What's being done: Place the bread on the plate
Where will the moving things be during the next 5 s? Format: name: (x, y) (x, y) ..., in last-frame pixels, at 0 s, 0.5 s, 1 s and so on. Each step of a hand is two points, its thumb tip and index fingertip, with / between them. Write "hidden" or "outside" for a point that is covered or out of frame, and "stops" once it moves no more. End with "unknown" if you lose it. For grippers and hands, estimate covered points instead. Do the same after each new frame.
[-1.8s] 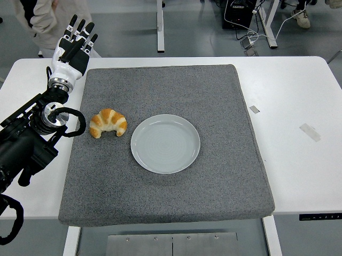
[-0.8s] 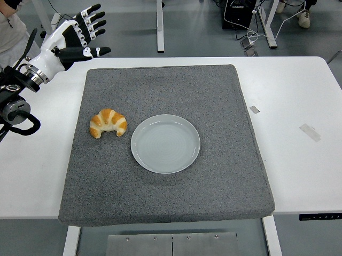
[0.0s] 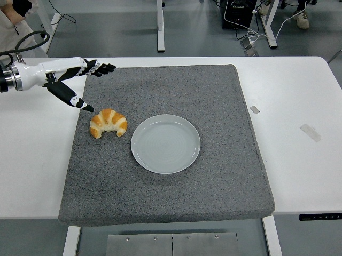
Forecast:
croissant: (108, 122) (108, 122) (108, 122) (108, 122) (108, 122) (106, 121) (107, 111) (120, 94) (140, 74) (155, 45) (173, 40)
black and white robot hand: (94, 110)/(113, 70) (89, 120)/(115, 82) (97, 130)/(125, 95) (104, 138)/(133, 107) (104, 137)/(129, 113) (107, 132)/(125, 119) (111, 120)/(125, 109) (124, 102)/(137, 89) (144, 81)/(157, 66) (159, 54)/(175, 39) (177, 51)/(198, 37)

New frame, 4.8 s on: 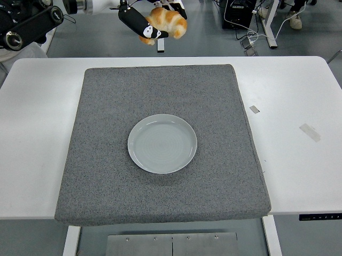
croissant: (164, 25) (177, 58) (164, 95) (158, 119) (153, 131) (155, 137) (156, 140) stops
black and white robot hand: (168, 35)/(186, 19) (181, 69)/(203, 59) (165, 105)/(187, 101) (160, 128)/(179, 125) (154, 140)/(173, 137) (155, 146)/(173, 143) (157, 149)/(174, 145) (157, 150)/(177, 145) (157, 150)/(187, 136) (168, 137)/(201, 108) (171, 98)/(186, 57)

